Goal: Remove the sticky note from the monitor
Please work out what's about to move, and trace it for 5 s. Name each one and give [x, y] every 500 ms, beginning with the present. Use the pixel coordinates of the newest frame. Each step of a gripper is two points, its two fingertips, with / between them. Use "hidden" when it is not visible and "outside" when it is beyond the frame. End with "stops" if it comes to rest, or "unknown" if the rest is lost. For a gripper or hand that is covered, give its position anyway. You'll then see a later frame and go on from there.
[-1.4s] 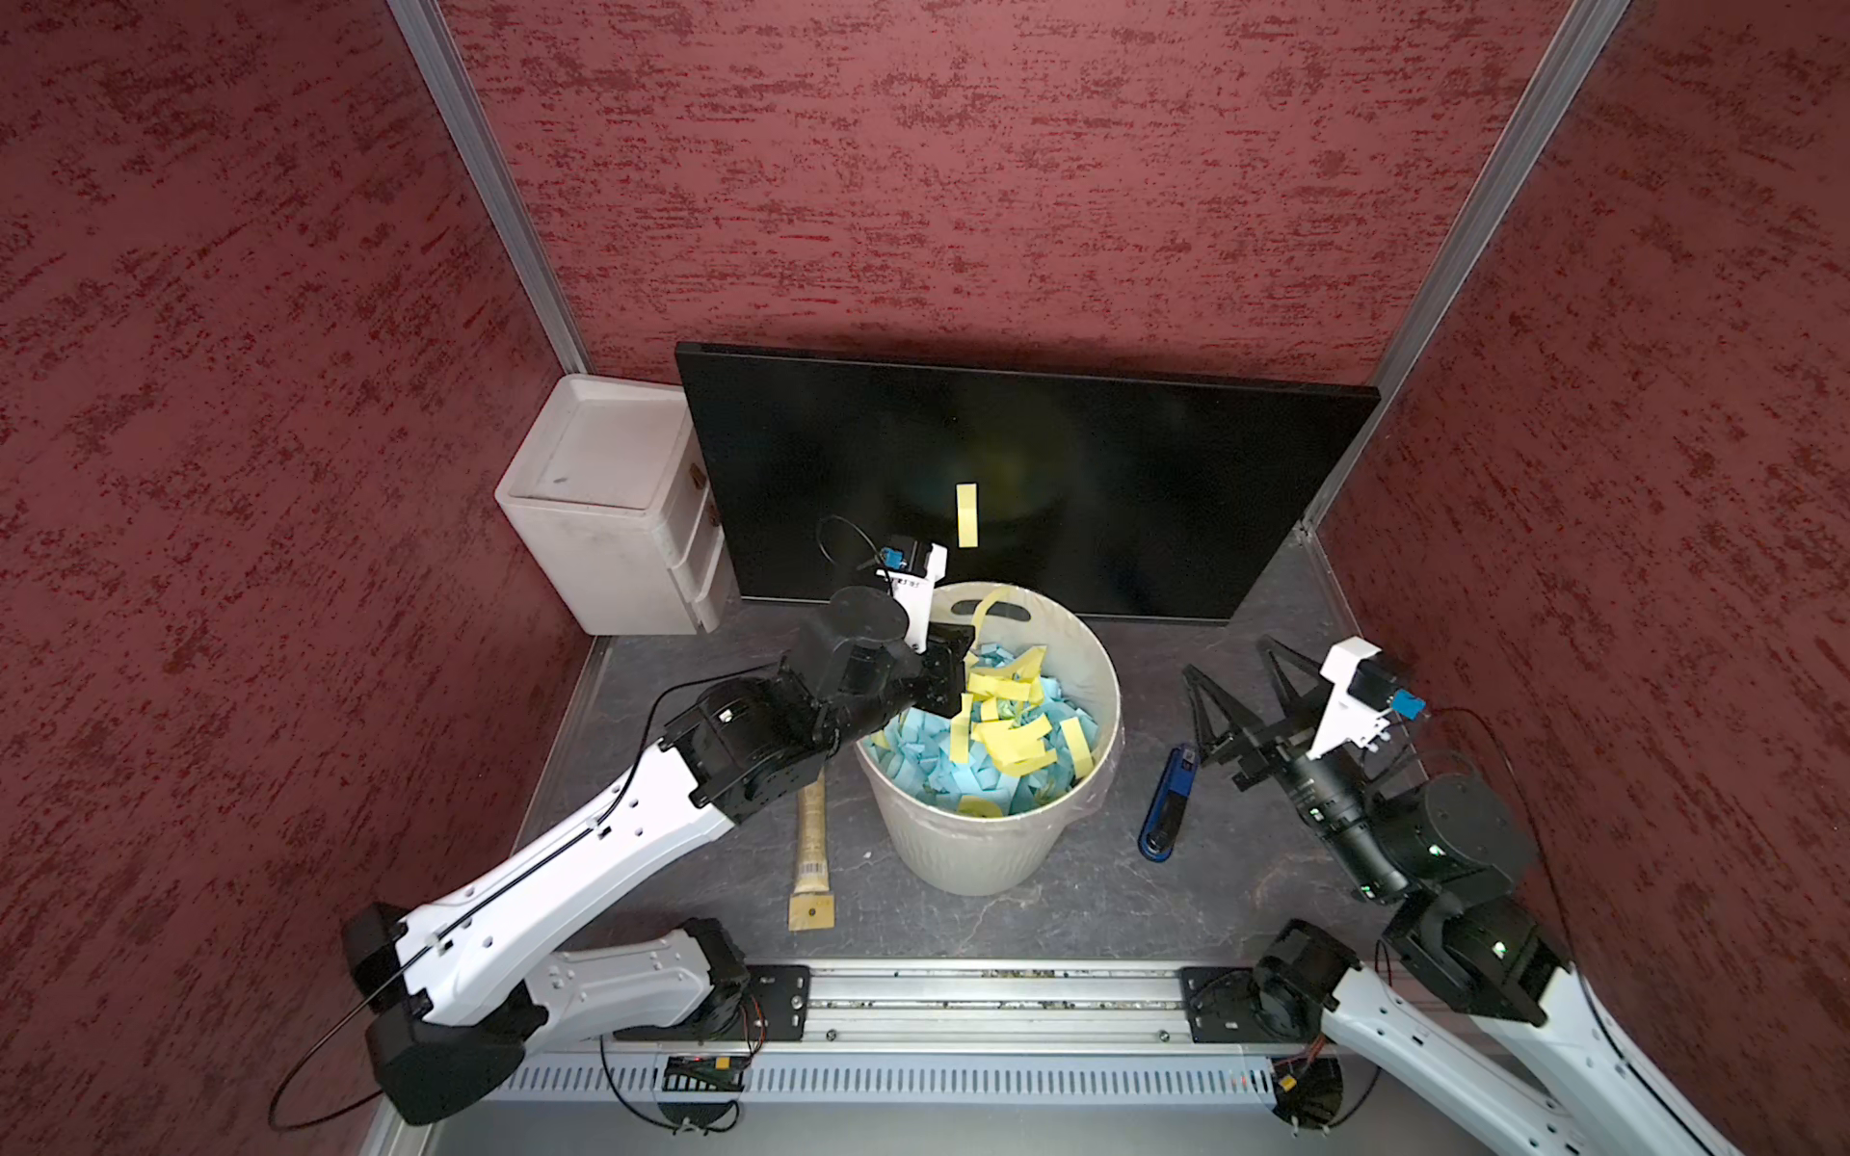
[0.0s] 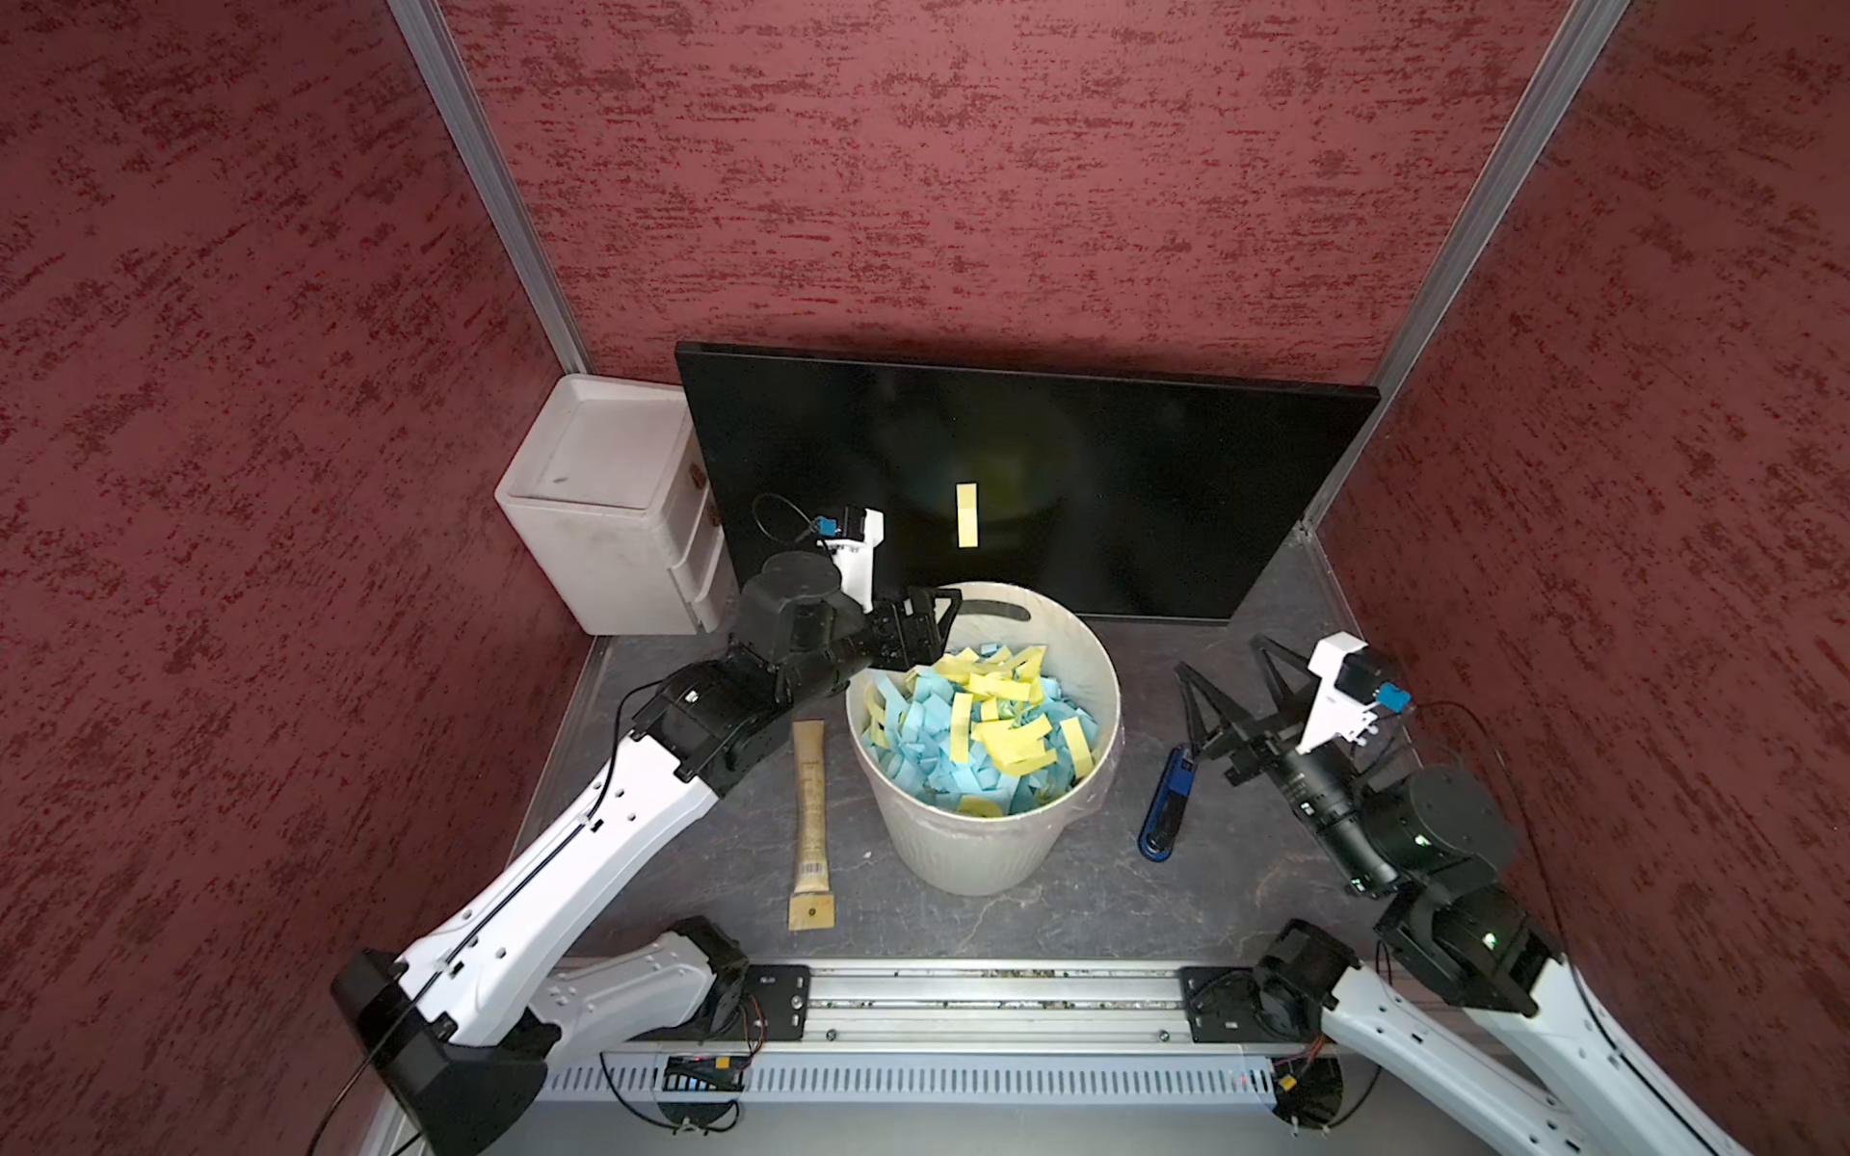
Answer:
robot's left gripper: [898, 595]/[960, 597] [915, 572]/[976, 565] [940, 555]/[990, 543] [954, 548]/[990, 538] [958, 545]/[987, 535] [959, 543]/[985, 533] [952, 541]/[986, 529] [959, 539]/[984, 530] [966, 534]/[971, 533] [961, 539]/[962, 539] [966, 551]/[967, 551]

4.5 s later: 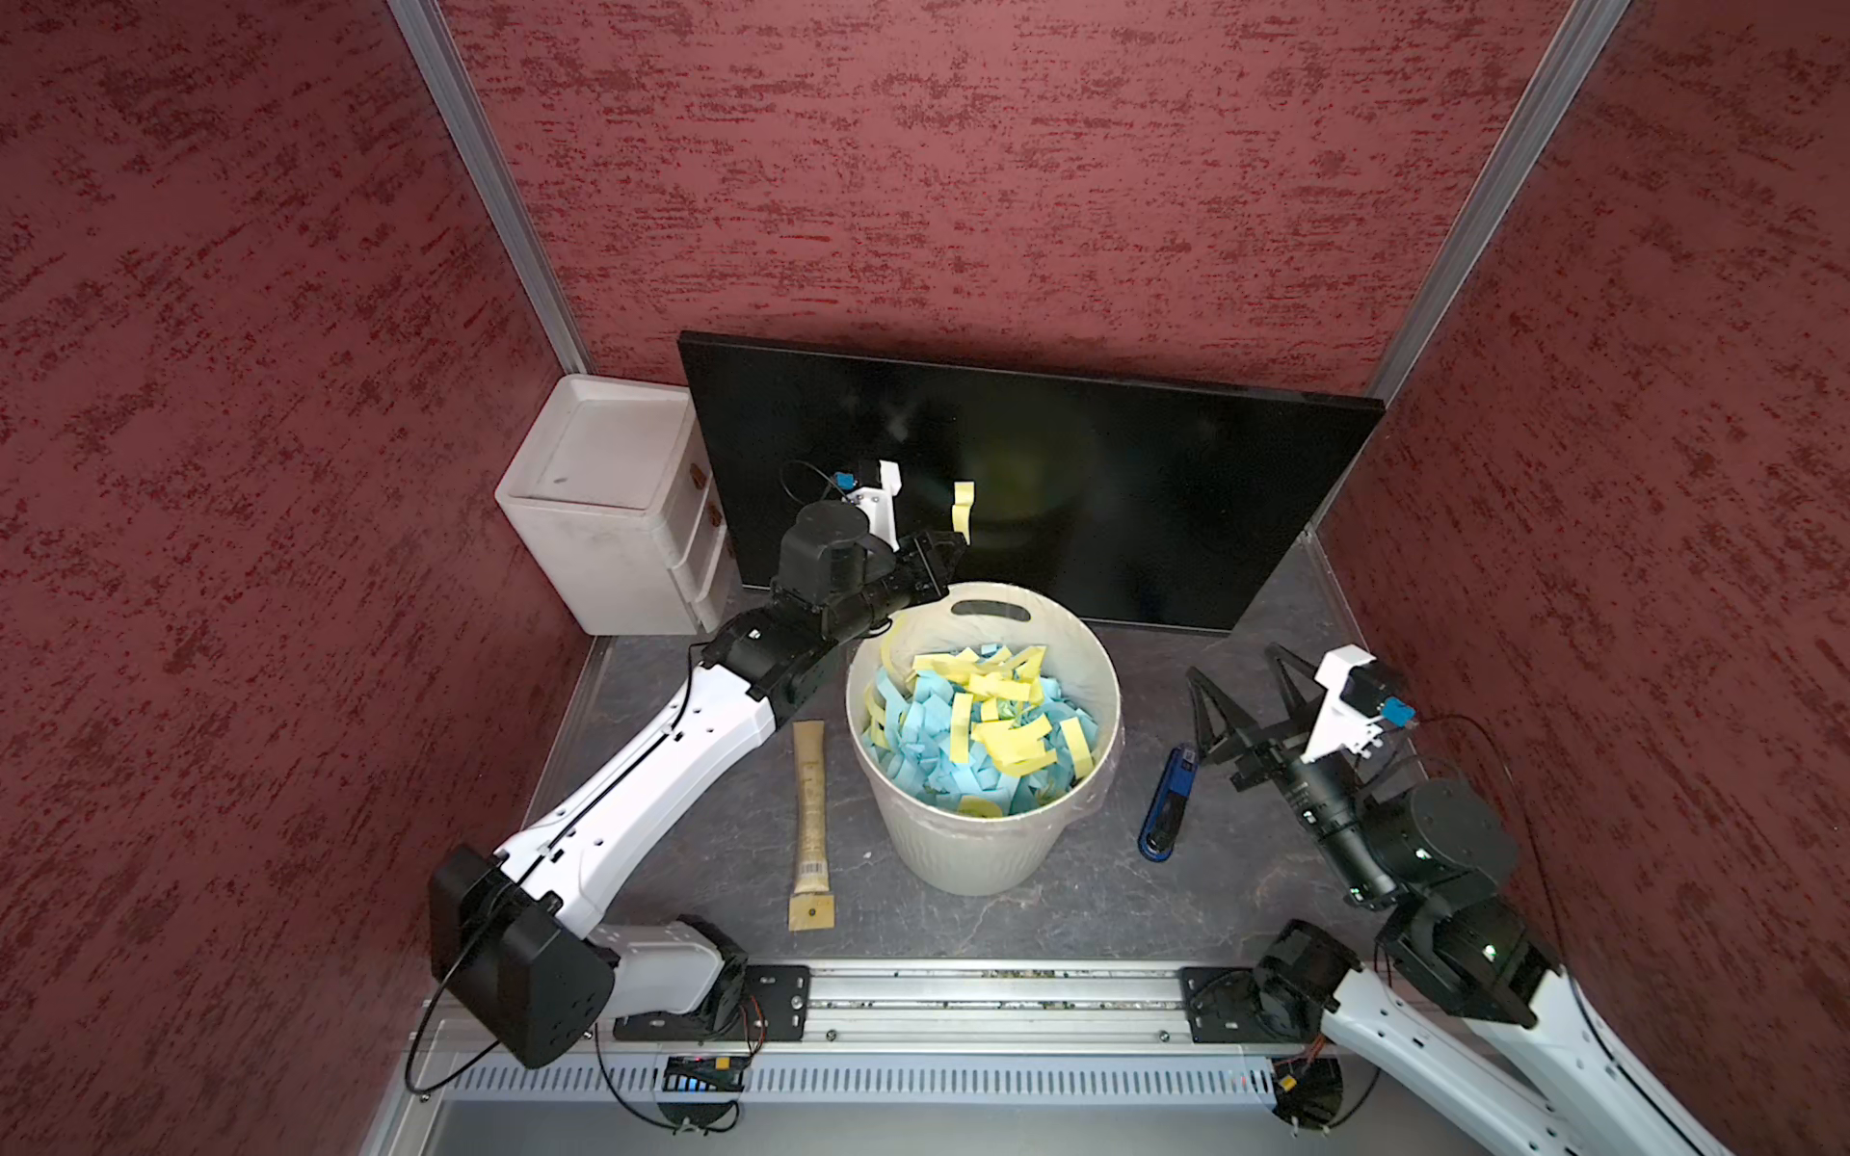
yellow sticky note: [963, 512] [968, 517] [977, 549] [977, 590] [974, 618] [986, 662] stops
robot's left gripper: [961, 539]/[962, 539] [966, 551]/[967, 551] [972, 587]/[974, 587] [967, 628]/[968, 628] [954, 647]/[963, 648] [939, 645]/[965, 648] [864, 609]/[931, 616] [743, 636]/[822, 627] [693, 698]/[773, 675] [669, 693]/[743, 660] [671, 686]/[744, 655]
robot's right gripper: [1188, 673]/[1264, 649] [1195, 679]/[1272, 656] [1221, 681]/[1301, 660] [1224, 681]/[1306, 662] [1213, 679]/[1294, 659] [1210, 678]/[1292, 659] [1205, 674]/[1288, 657] [1218, 660]/[1307, 657] [1201, 678]/[1290, 689] [1231, 675]/[1313, 702] [1204, 648]/[1279, 667]

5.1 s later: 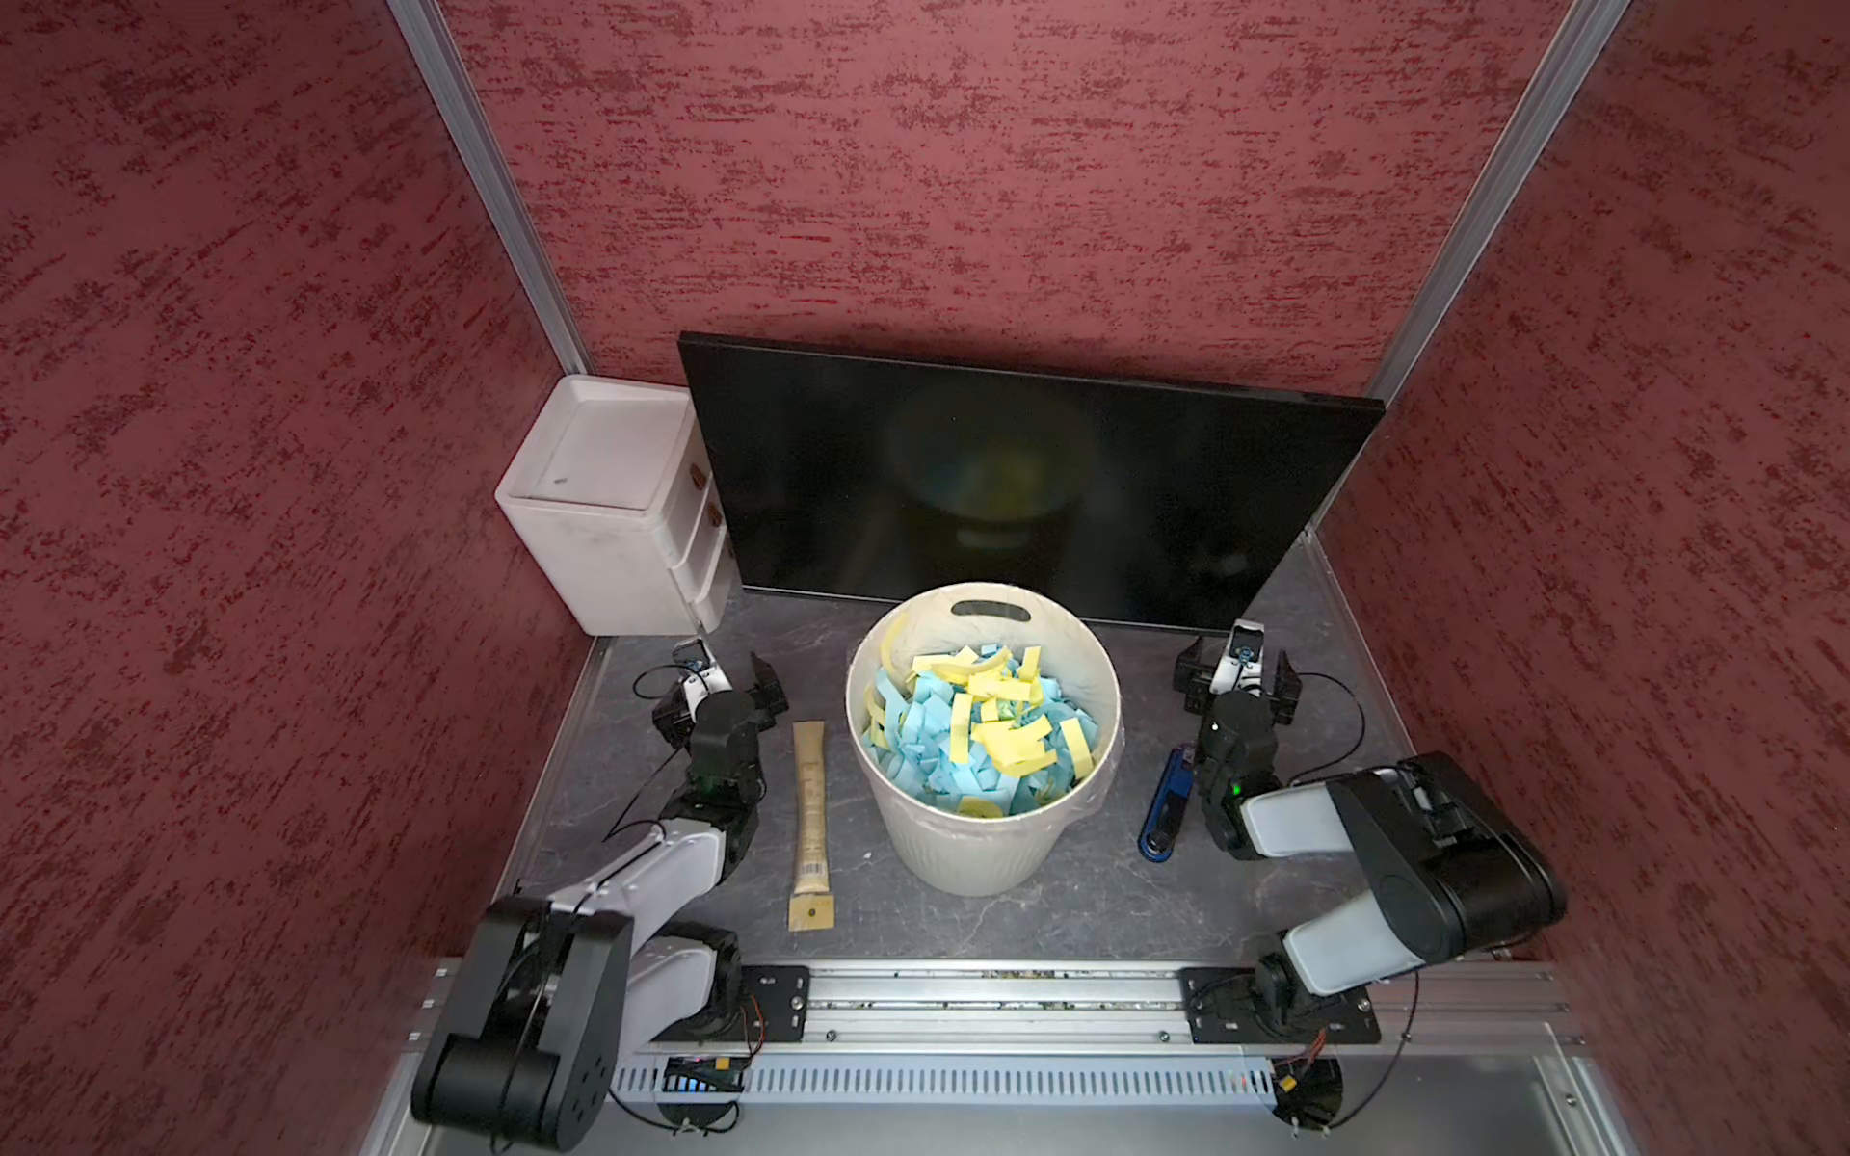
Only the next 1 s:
robot's left gripper: [680, 684]/[752, 657] [708, 657]/[777, 646] [713, 647]/[781, 638]

